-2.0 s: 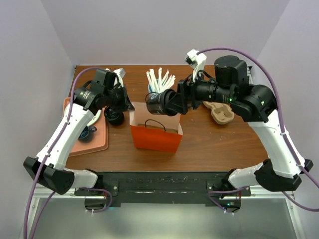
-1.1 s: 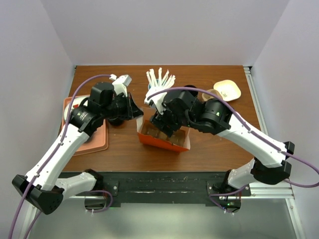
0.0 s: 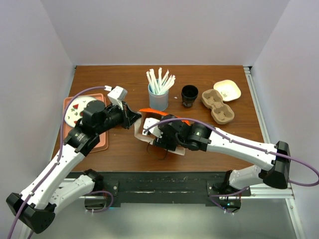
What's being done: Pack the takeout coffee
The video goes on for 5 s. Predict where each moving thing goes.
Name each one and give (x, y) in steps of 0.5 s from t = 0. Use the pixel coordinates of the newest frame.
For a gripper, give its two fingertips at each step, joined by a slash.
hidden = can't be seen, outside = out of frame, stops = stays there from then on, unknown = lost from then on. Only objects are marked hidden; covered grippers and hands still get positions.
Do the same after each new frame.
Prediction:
orange paper bag: (161, 131) (160, 130) (159, 129) (159, 129) (159, 129) (158, 126) stops
robot's left gripper: (141, 115)/(141, 115) (140, 116)/(140, 116) (133, 119)/(137, 120) (137, 123)/(137, 123) (134, 122)/(134, 122) (135, 118)/(135, 118) (134, 125)/(134, 125) stops
robot's right gripper: (166, 141)/(171, 126) (167, 136)/(172, 123) (166, 136)/(170, 122) (167, 136)/(171, 122) (168, 136)/(171, 122) (164, 132)/(167, 118) (169, 133)/(172, 119) (168, 131)/(171, 117) (171, 129)/(174, 115) (170, 128)/(173, 114) (169, 128)/(171, 114)

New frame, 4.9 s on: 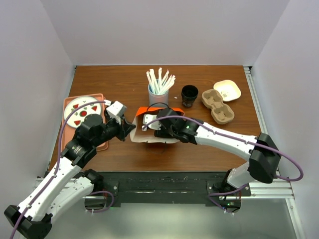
robot's right gripper: (169, 127)/(171, 114) (168, 129)/(171, 115) (169, 128)/(172, 115) (168, 127)/(171, 114) (167, 126)/(170, 113) (166, 126)/(170, 113) (166, 126)/(169, 113) (166, 127)/(170, 112) (169, 132)/(174, 115) (171, 135)/(175, 118) (171, 136)/(175, 119)

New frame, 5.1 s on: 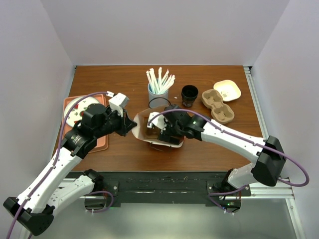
orange paper bag: (159, 127) (159, 126) (159, 126) (160, 125) (160, 125) (161, 123) (162, 122) (162, 121) (162, 119) (162, 118) (162, 117)
robot's left gripper: (136, 123)/(136, 123) (136, 123)/(136, 123) (137, 122)/(137, 122) (137, 121)/(137, 121) (137, 121)/(137, 121) (137, 120)/(138, 121) (137, 119)/(139, 120) (134, 114)/(140, 117) (132, 109)/(140, 112) (131, 106)/(139, 110) (131, 105)/(139, 109)
robot's right gripper: (171, 137)/(175, 119) (171, 137)/(175, 119) (170, 137)/(174, 119) (170, 137)/(173, 119) (169, 136)/(173, 117) (170, 134)/(174, 116) (170, 129)/(173, 115) (168, 126)/(171, 113) (167, 121)/(170, 109) (166, 116)/(168, 106) (166, 109)/(169, 102)

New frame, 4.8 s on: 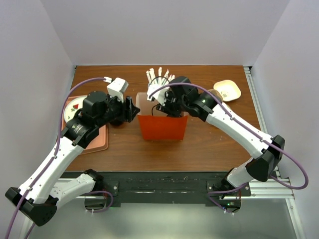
orange paper bag: (162, 117) (162, 117) (167, 146) (170, 162) (169, 164) stops
robot's left gripper: (131, 105)/(139, 109) (130, 103)/(139, 107) (125, 98)/(136, 102) (127, 96)/(137, 101) (126, 106)/(136, 112) (129, 131)/(137, 136) (132, 134)/(140, 138) (132, 136)/(140, 139) (132, 136)/(140, 138) (134, 137)/(141, 139) (137, 140)/(144, 141)
robot's right gripper: (166, 110)/(169, 103) (168, 103)/(170, 98) (172, 92)/(176, 87) (171, 96)/(174, 91) (172, 97)/(178, 91) (179, 101)/(187, 95) (184, 113)/(193, 109) (190, 119)/(200, 114) (185, 125)/(194, 117) (175, 133)/(180, 123) (170, 129)/(171, 127)

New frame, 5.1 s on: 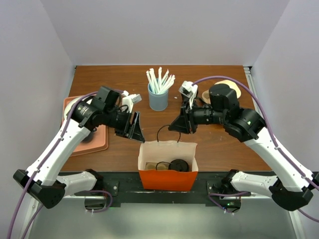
orange paper bag: (168, 165) (168, 165) (168, 162) (168, 156) (167, 150) (161, 143) (157, 136) (157, 133) stops
black lidded coffee cup: (178, 168) (178, 168) (179, 165) (179, 159) (178, 154) (172, 149) (169, 144) (168, 139) stops
brown cardboard cup carrier: (166, 172) (166, 172) (166, 169) (167, 162) (167, 158) hidden hidden (157, 137) stops
robot's left gripper: (138, 140)/(144, 141) (140, 141)/(145, 143) (142, 146)/(142, 146) (144, 141)/(144, 141) (146, 129)/(146, 129) (138, 116)/(138, 116) (137, 109)/(137, 109) (138, 106)/(138, 106) (129, 101)/(144, 101) (112, 90)/(131, 90) (110, 95)/(129, 95)
robot's right gripper: (169, 127)/(169, 126) (167, 126)/(167, 125) (168, 124)/(168, 124) (168, 120)/(168, 120) (168, 109)/(168, 109) (163, 99)/(163, 99) (160, 88)/(160, 88) (155, 90)/(160, 84) (161, 61)/(170, 56) (177, 63)/(182, 63) (167, 70)/(172, 69)

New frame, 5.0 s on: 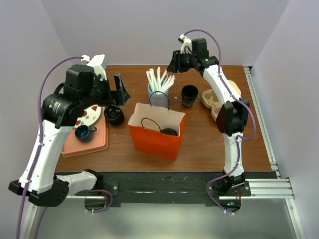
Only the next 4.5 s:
white wrapped straw: (160, 86) (160, 87) (160, 87) (161, 82) (168, 64) (174, 57) (163, 84) (153, 112) (157, 126) (158, 127)
robot's left gripper: (110, 96)/(129, 95) (110, 98)/(129, 97) (110, 98)/(129, 97) (110, 98)/(129, 97) (109, 98)/(128, 99) (108, 95)/(127, 97) (105, 95)/(124, 96) (107, 101)/(125, 101) (109, 97)/(127, 97) (111, 86)/(129, 88)
robot's right gripper: (167, 70)/(172, 69) (166, 68)/(171, 67) (163, 70)/(167, 69) (166, 68)/(166, 68) (178, 46)/(178, 46) (192, 52)/(192, 52) (177, 82)/(177, 82) (153, 96)/(154, 94) (147, 90)/(160, 80) (171, 89)/(189, 85)

